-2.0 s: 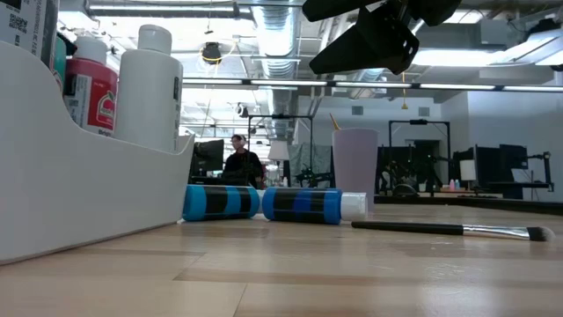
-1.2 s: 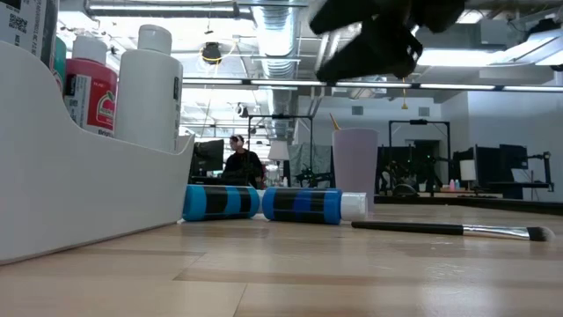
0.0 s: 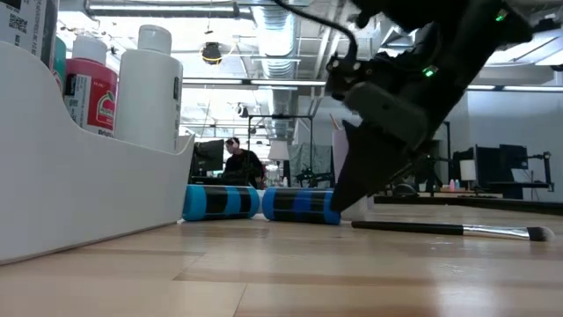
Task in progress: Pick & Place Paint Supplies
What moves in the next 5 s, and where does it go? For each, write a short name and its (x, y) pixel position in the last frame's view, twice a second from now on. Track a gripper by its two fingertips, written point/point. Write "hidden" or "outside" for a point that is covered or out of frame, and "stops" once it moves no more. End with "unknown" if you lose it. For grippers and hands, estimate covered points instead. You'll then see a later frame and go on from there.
dark blue paint bottle: (314, 206) (314, 205) (313, 205) (321, 190) (341, 151) (327, 3) (304, 2) (321, 11) stops
robot's left gripper: outside outside outside outside outside outside outside (292, 6)/outside (298, 34)/(292, 8) (300, 36)/(295, 15) (299, 32)/(296, 18)
robot's right gripper: (334, 210)/(351, 204) (330, 214)/(347, 207) (323, 235)/(339, 224) (329, 228)/(335, 224) (357, 159)/(361, 171) outside/(350, 16) outside/(353, 3) outside/(338, 27) outside/(339, 23) (331, 0)/(335, 27) outside/(335, 27)

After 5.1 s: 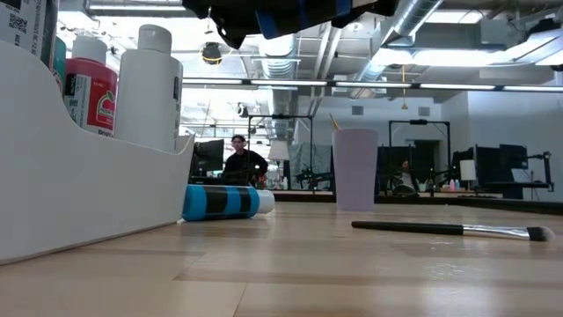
dark blue paint bottle: (318, 11) hidden (281, 4) (283, 7) (280, 3) hidden hidden hidden hidden hidden hidden
robot's left gripper: (299, 32)/(296, 18) (306, 2)/outside (300, 12)/outside (299, 15)/(296, 1) (301, 0)/outside outside outside outside outside outside outside
robot's right gripper: outside/(334, 27) outside outside outside outside outside outside outside outside outside outside

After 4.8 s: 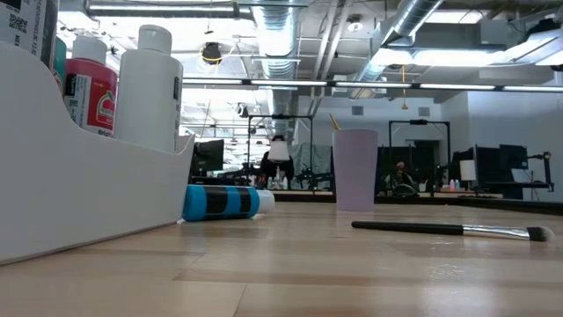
robot's right gripper: outside outside outside outside outside outside outside outside outside outside outside/(192, 14)

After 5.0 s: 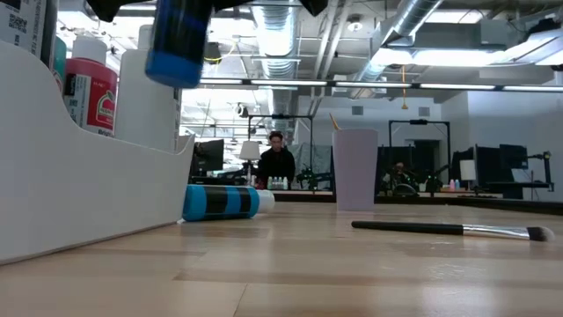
dark blue paint bottle: (181, 25) (157, 28) (145, 23) (145, 60) (146, 92) (148, 123) (152, 134) (156, 145) (158, 152) stops
light blue paint bottle: (228, 202) (228, 202) (228, 202) (228, 202) (230, 202) (231, 202) (235, 202) (239, 202) stops
white supply caddy: (75, 163) (75, 163) (75, 163) (75, 163) (77, 162) (79, 162) (84, 161) (89, 161) stops
robot's right gripper: outside/(192, 14) outside/(172, 16) outside/(164, 14) (127, 25)/(157, 49) (116, 54)/(147, 73) (128, 111)/(157, 122) (138, 130)/(166, 140) (142, 135)/(171, 144) (140, 135)/(173, 146) (134, 133)/(176, 147) (137, 138)/(184, 151)

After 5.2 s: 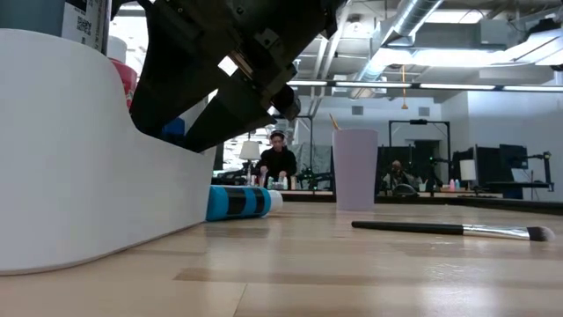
light blue paint bottle: (241, 203) (241, 203) (241, 203) (241, 203) (241, 203) (241, 203) (241, 203) (242, 203) (248, 203) (263, 207) (265, 208)
robot's right gripper: (135, 138)/(185, 151) (149, 117)/(196, 134) (209, 99)/(234, 108) (271, 146)/(280, 131) (293, 192)/(290, 177) (302, 166)/(293, 167) (279, 163)/(274, 168) (254, 213)/(248, 219) (270, 207)/(260, 219) (290, 213)/(275, 228) (289, 212)/(278, 231)

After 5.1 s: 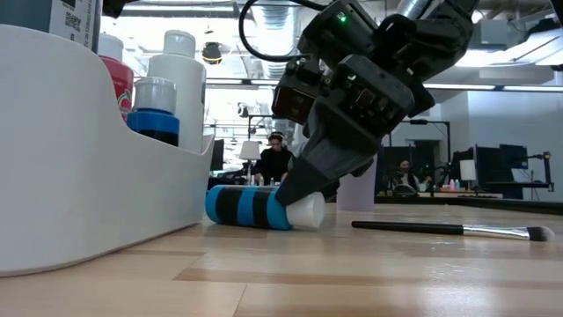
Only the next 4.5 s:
light blue paint bottle: (265, 208) (267, 206) (265, 204) (269, 204) (269, 204) (269, 204) (269, 204) (268, 204) (306, 181) (315, 114)
robot's left gripper: outside outside outside outside outside outside outside outside outside (224, 25)/outside
robot's right gripper: (291, 216)/(280, 234) (281, 228)/(282, 237) (293, 235)/(293, 238) (304, 236)/(301, 239) (310, 240)/(307, 242) (307, 238)/(304, 240) (309, 240)/(306, 240) (307, 239)/(306, 240) (339, 196)/(339, 196) (340, 130)/(340, 134)

